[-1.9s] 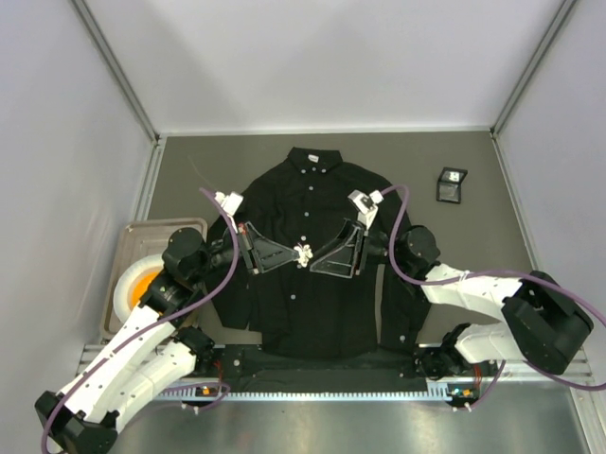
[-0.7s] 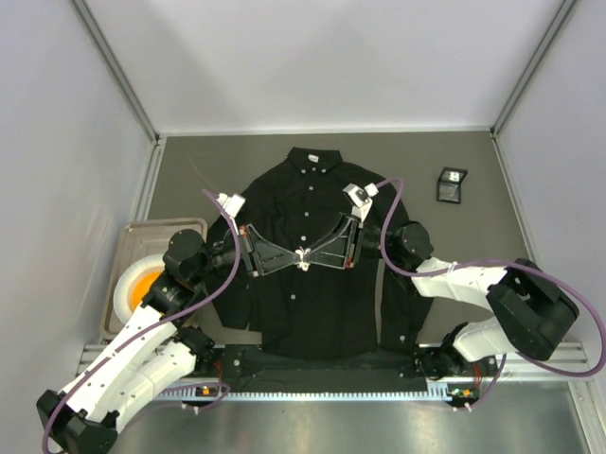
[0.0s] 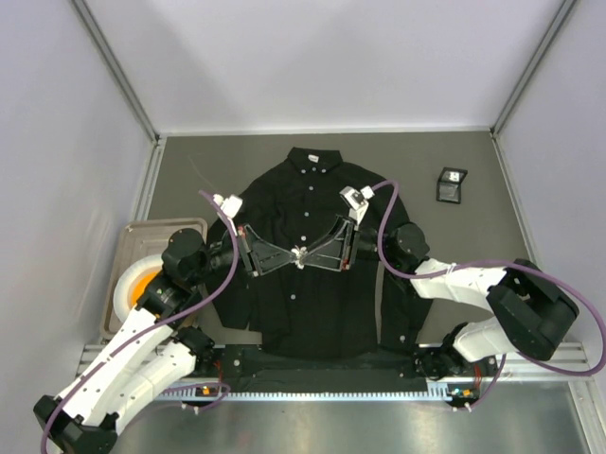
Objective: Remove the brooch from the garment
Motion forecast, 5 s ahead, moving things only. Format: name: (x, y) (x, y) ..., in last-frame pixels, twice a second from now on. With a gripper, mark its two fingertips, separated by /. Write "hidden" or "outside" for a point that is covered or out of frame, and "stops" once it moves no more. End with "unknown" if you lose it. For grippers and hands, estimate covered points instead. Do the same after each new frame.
robot's right gripper: (299, 260)/(298, 257) (301, 263)/(297, 256) (299, 261)/(298, 259) (299, 261)/(298, 261) (296, 260)/(296, 259) (298, 260)/(298, 260) (301, 255)/(301, 255) (303, 252)/(303, 250) (304, 256)/(303, 249) (292, 248)/(292, 245) (293, 252)/(293, 247)

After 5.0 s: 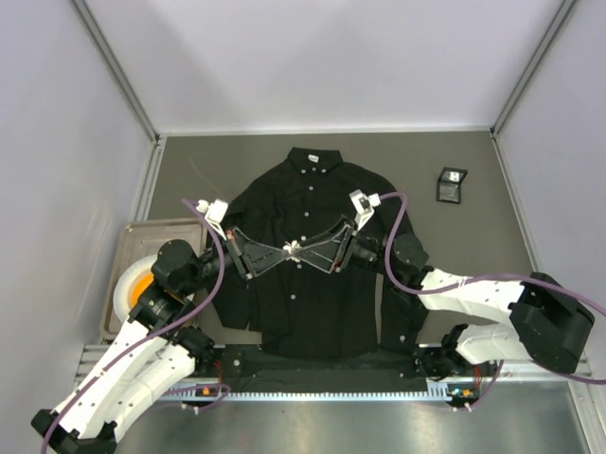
robot's right gripper: (293, 252)/(294, 247) (294, 251)/(294, 248) (293, 251)/(294, 249) (293, 250)/(293, 249) (292, 249)/(293, 249) (300, 255)/(303, 249) (318, 256)/(324, 241) (301, 269)/(304, 259) (304, 261)/(307, 252) (301, 259)/(303, 254) (301, 254)/(301, 254)

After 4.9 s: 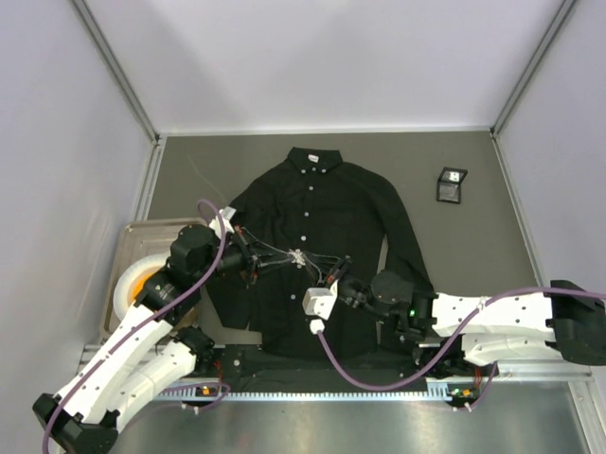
white flower brooch: (297, 258) (308, 241) (391, 209) (445, 202) (452, 200) (455, 188) (453, 186) (450, 185) stops
robot's left gripper: (294, 258)/(294, 258) (290, 265)/(295, 253) (271, 253)/(285, 247) (278, 253)/(293, 253) (291, 249)/(304, 252) (296, 247)/(310, 249) stops
robot's right gripper: (301, 255)/(301, 255) (304, 252)/(304, 252) (389, 214)/(389, 214) (445, 209)/(445, 209) (450, 205)/(450, 205) (453, 193)/(453, 193) (448, 191)/(448, 191) (448, 189)/(448, 189) (446, 190)/(446, 190) stops

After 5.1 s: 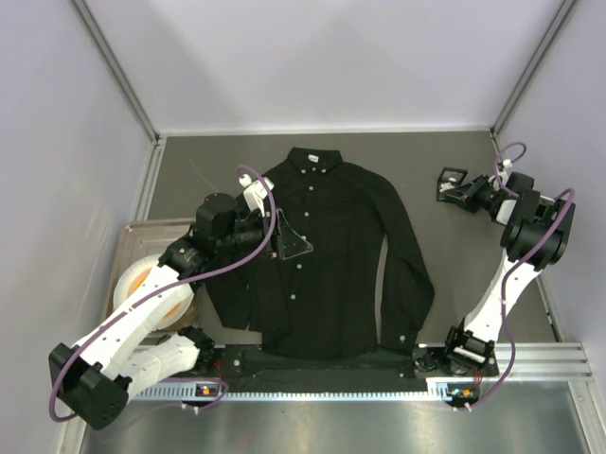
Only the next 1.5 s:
robot's right gripper: (444, 192)/(444, 193) (444, 191)/(445, 193) (449, 187)/(451, 191) (453, 183)/(462, 189)

